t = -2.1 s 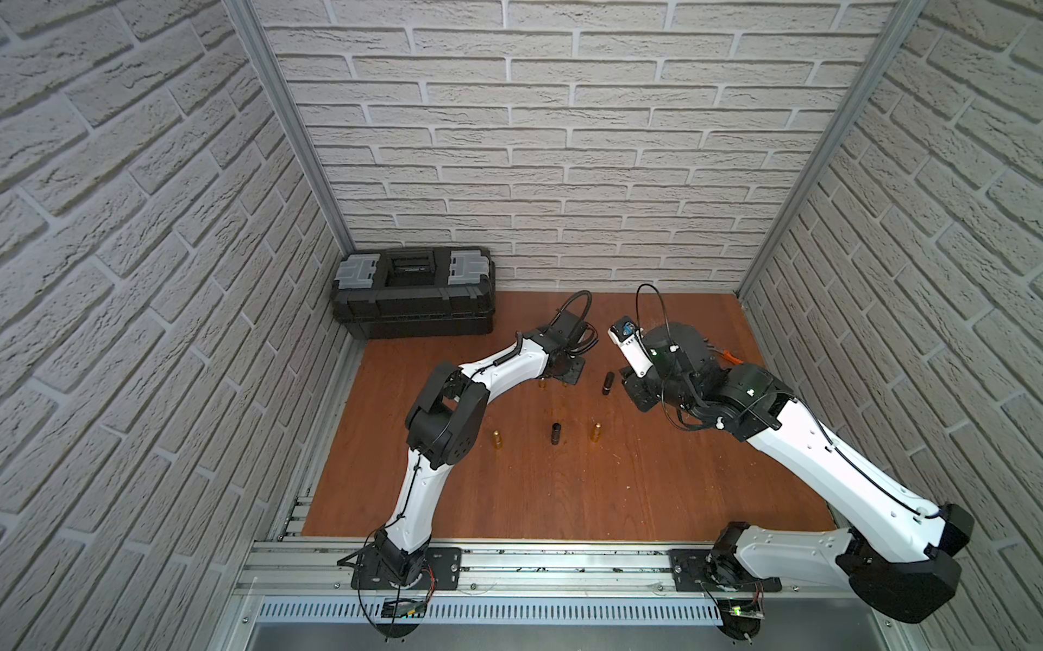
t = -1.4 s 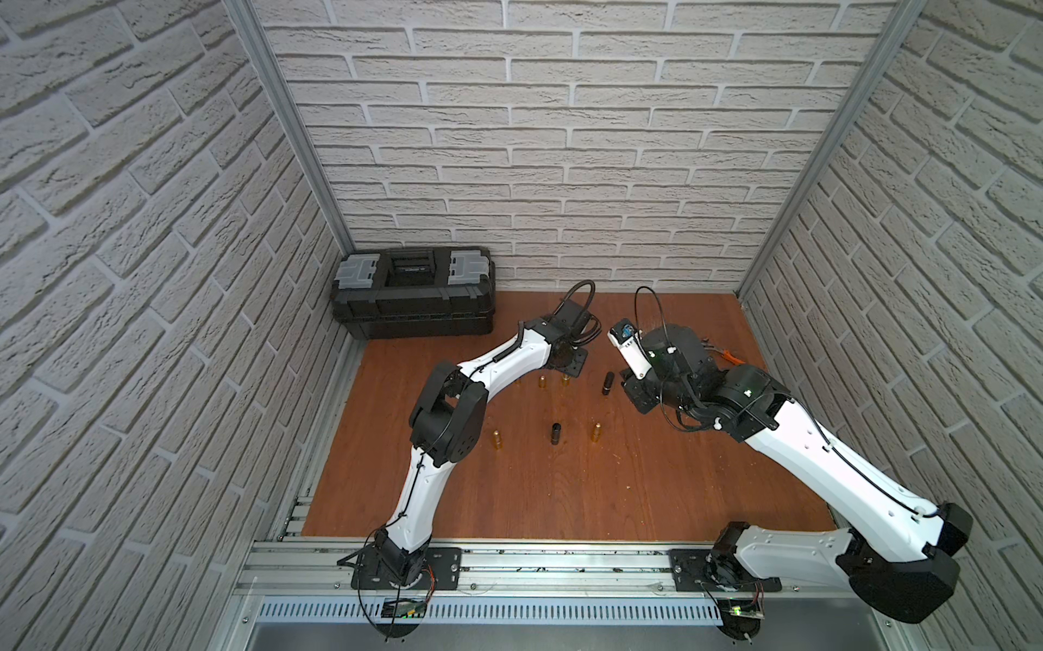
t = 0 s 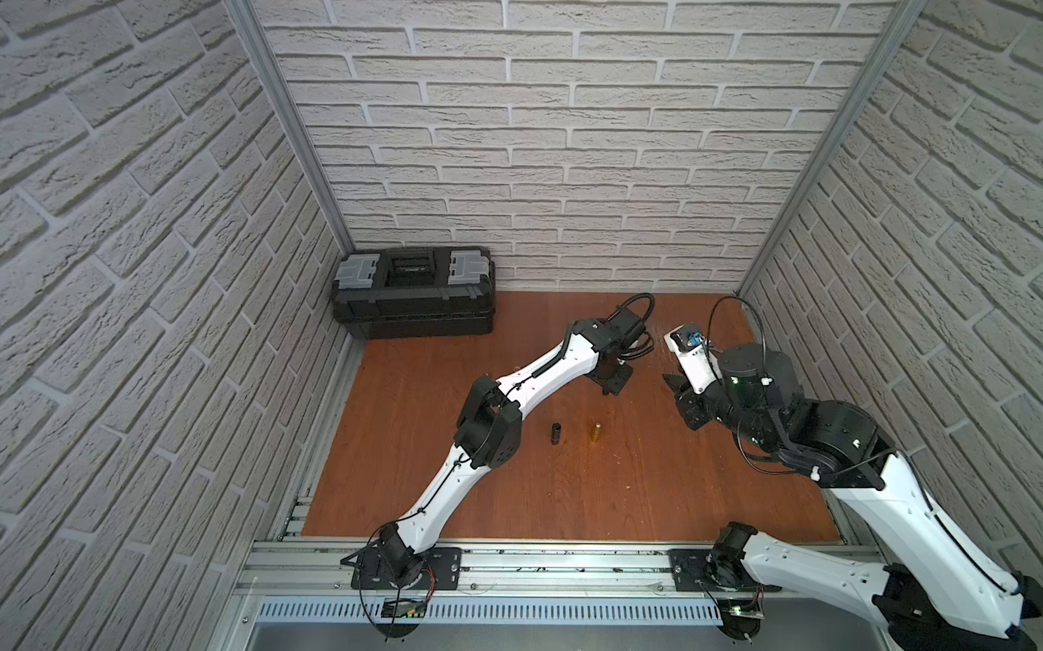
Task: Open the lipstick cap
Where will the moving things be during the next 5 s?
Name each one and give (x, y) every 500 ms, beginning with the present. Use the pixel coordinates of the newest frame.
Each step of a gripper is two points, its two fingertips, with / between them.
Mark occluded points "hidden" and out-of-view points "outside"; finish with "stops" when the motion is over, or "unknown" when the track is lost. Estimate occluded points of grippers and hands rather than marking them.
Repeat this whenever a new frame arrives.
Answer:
black lipstick cap: hidden hidden hidden hidden (593, 367) (571, 355) (558, 349) stops
black and gold lipstick body: (606, 386) (606, 386) (606, 386) (606, 385) (593, 372) (577, 360) (566, 355) stops
robot's left gripper: (601, 375)/(618, 385) (598, 377)/(614, 385) (603, 375)/(616, 381) (607, 376)/(613, 379) (578, 335)/(584, 335) (558, 347)/(563, 344) (551, 345)/(556, 342) stops
robot's right gripper: (664, 377)/(676, 369) (662, 377)/(674, 369) (659, 379)/(671, 371) (658, 381)/(670, 373) (644, 388)/(654, 381) (593, 378)/(601, 369) (572, 383)/(577, 374) (572, 379)/(580, 367) (562, 363)/(568, 354) stops

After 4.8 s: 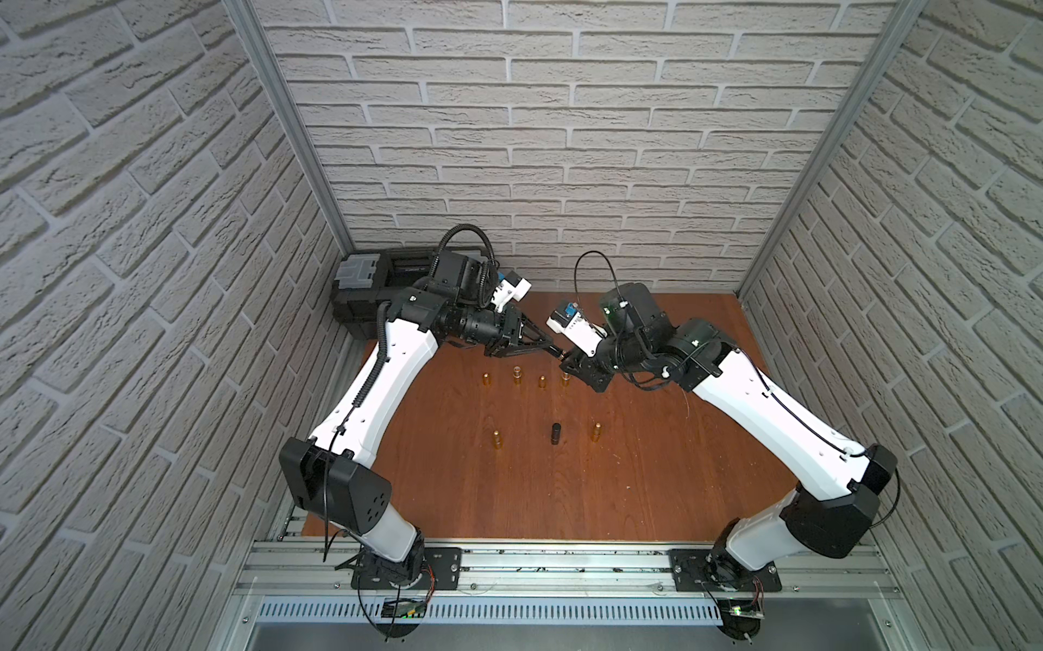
black lipstick cap: (551, 348) (550, 346) (553, 338) (572, 356) (587, 375) (590, 379) (590, 379) (590, 379) (590, 379) hidden hidden
black and gold lipstick body: (559, 355) (566, 357) (591, 356) (644, 354) (665, 359) (659, 365) (656, 367) (649, 373) (596, 374) (575, 363) (572, 361)
robot's left gripper: (545, 345)/(550, 341) (546, 344)/(549, 340) (532, 330)/(536, 326) (583, 355)/(589, 356) (587, 366)/(593, 368) (590, 375)/(596, 378) (587, 376)/(598, 380) (583, 356)/(601, 359) (547, 335)/(564, 325) (553, 357)/(569, 347) (561, 363)/(575, 356)
robot's right gripper: (562, 368)/(570, 357) (565, 367)/(569, 361) (597, 376)/(603, 370) (658, 365)/(665, 359) (664, 381)/(671, 375) (661, 385)/(668, 380) (658, 385)/(665, 380) (650, 390)/(657, 384) (600, 390)/(606, 385) (579, 380)/(585, 375) (576, 378)/(582, 373)

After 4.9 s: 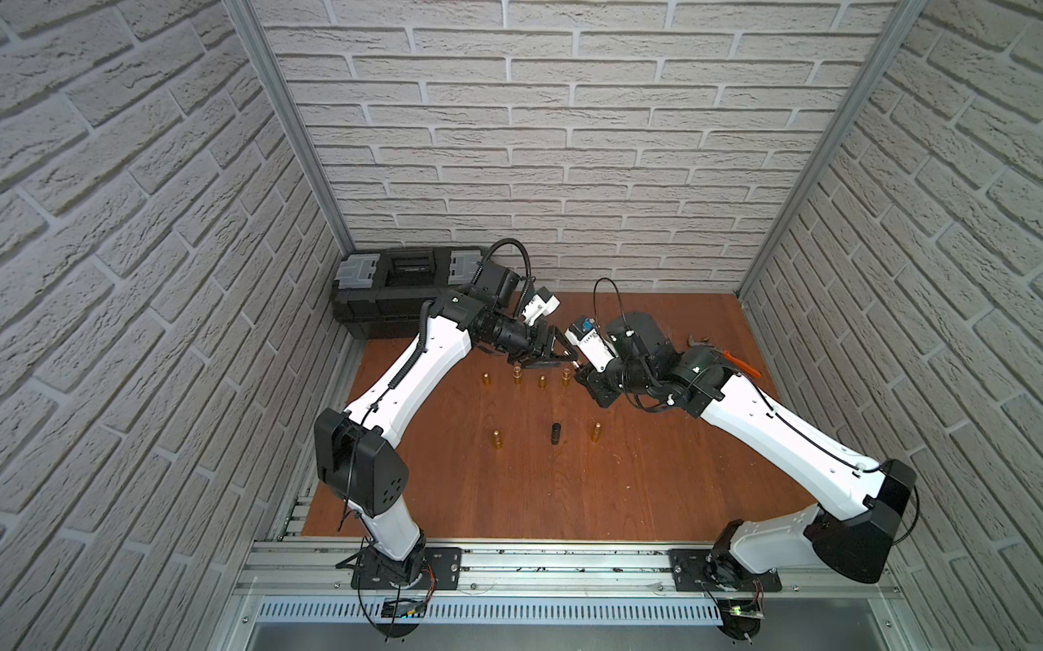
black and gold lipstick body: (572, 361) (571, 361) (570, 361) (568, 358) (566, 347) hidden hidden hidden hidden (616, 384) hidden
robot's left gripper: (561, 363)/(575, 355) (564, 360)/(573, 355) (568, 359)/(573, 356) (565, 353)/(569, 350) (578, 336)/(582, 336) (603, 360)/(609, 362) (615, 372)/(620, 374) (618, 375)/(623, 378) (614, 369)/(629, 378) (573, 340)/(592, 345) (493, 402)/(514, 404)
robot's right gripper: (577, 378)/(582, 373) (576, 378)/(581, 373) (575, 379)/(581, 374) (575, 380)/(587, 368) (611, 370)/(625, 358) (667, 377)/(684, 367) (673, 381)/(691, 372) (671, 383)/(688, 374) (670, 383)/(687, 375) (639, 378)/(655, 369) (575, 373)/(588, 363)

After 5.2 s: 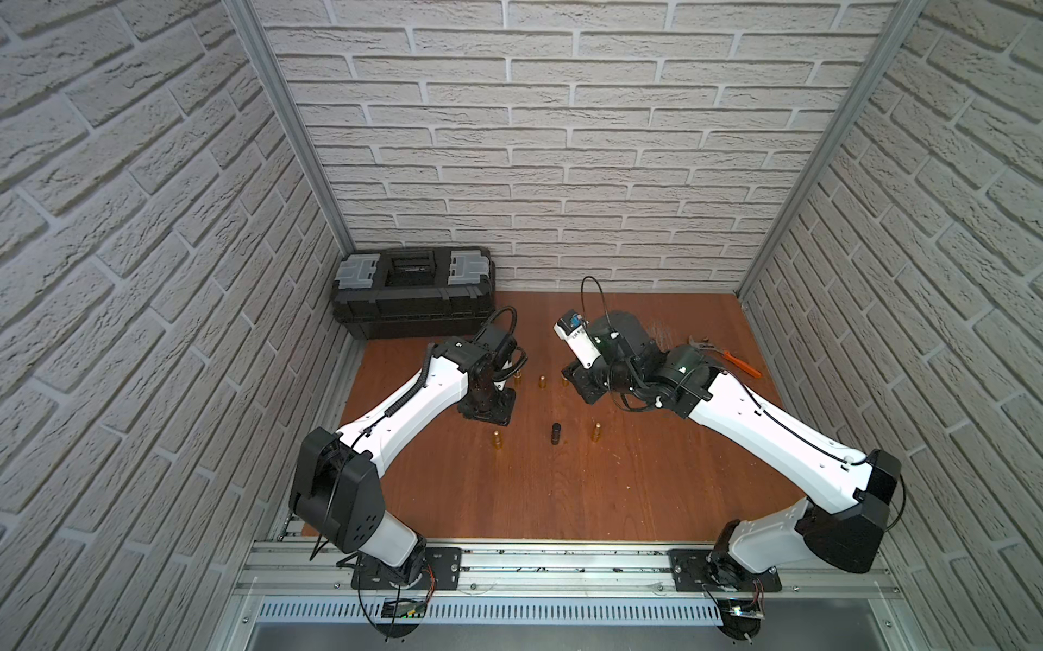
gold lipstick cap: (497, 436) (497, 436) (497, 436) (497, 436) (495, 433) (493, 412) (516, 389) (518, 391) (516, 391) (514, 389) (505, 378)
gold lipstick body: (497, 441) (497, 441) (497, 441) (497, 441) (495, 437) (495, 415) (521, 391) (524, 392) (522, 392) (521, 391) (529, 383)
robot's left gripper: (488, 418)/(508, 420) (490, 431)/(507, 432) (492, 436)/(507, 437) (493, 437)/(505, 438) (494, 437)/(502, 438) (479, 400)/(486, 398) (507, 390)/(512, 387) (510, 394)/(514, 391) (513, 395)/(517, 391) (513, 391)/(516, 387) (506, 378)/(509, 374)
robot's right gripper: (564, 373)/(576, 363) (559, 379)/(571, 368) (560, 381)/(572, 370) (561, 382)/(573, 371) (561, 382)/(573, 371) (552, 399)/(562, 386) (533, 408)/(541, 392) (529, 412)/(536, 395) (524, 406)/(530, 393) (527, 406)/(529, 400) (536, 395)/(539, 389)

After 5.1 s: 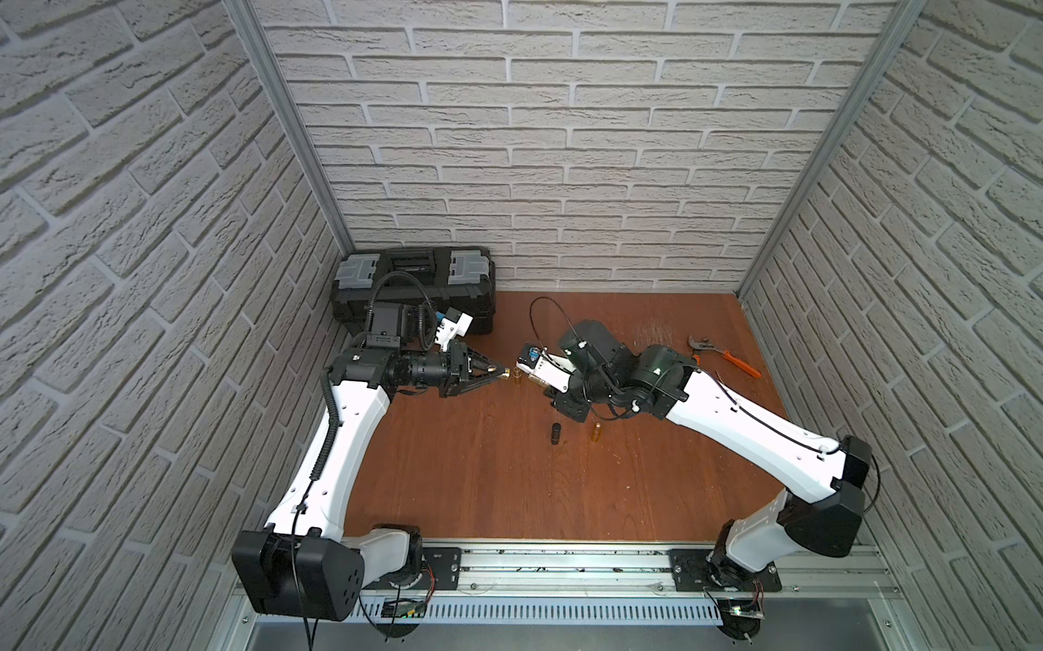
gold lipstick cap: (502, 374) hidden hidden (484, 431) stops
gold lipstick body: (533, 379) (543, 382) (549, 384) (549, 384) (547, 386) (533, 393) (517, 387) (516, 389) (513, 389) (511, 386) hidden
robot's left gripper: (500, 374)/(503, 369) (489, 408)/(495, 406) (477, 427)/(483, 426) (478, 436)/(489, 435) (473, 413)/(494, 409) (487, 385)/(503, 372) (497, 390)/(511, 377) (507, 389)/(515, 381) (512, 388)/(516, 384) (507, 380)/(511, 376) (491, 380)/(496, 376)
robot's right gripper: (547, 393)/(550, 386) (559, 387)/(562, 380) (560, 399)/(563, 393) (560, 399)/(563, 393) (558, 402)/(562, 396) (536, 411)/(539, 406) (520, 405)/(524, 399) (519, 407)/(522, 402) (518, 407)/(521, 402) (518, 399)/(523, 392) (534, 393)/(541, 384)

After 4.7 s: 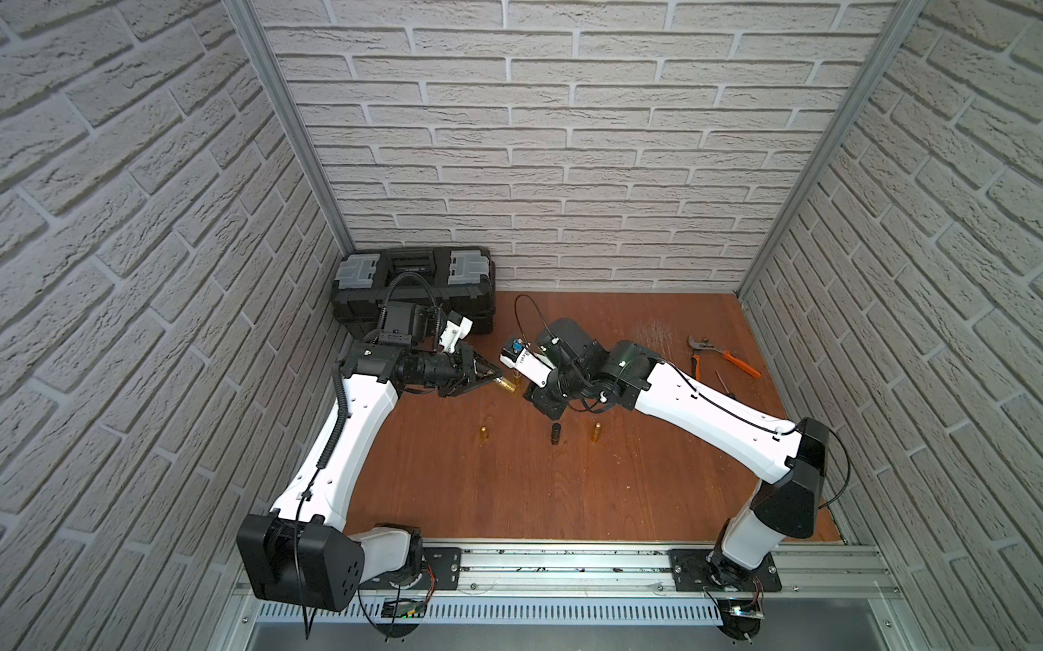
gold lipstick body: (505, 382) hidden hidden hidden hidden (507, 425) stops
robot's left gripper: (496, 376)/(500, 372) (502, 397)/(507, 395) (506, 409)/(512, 409) (505, 414)/(511, 415) (504, 420)/(514, 422) (501, 405)/(520, 409) (538, 411)/(558, 418) (549, 420)/(568, 428) (550, 424)/(566, 431) stops
robot's right gripper: (526, 397)/(531, 389) (542, 389)/(553, 374) (559, 391)/(571, 374) (562, 390)/(574, 374) (562, 395)/(573, 380) (562, 395)/(574, 381) (597, 384)/(611, 370) (613, 393)/(628, 380) stops

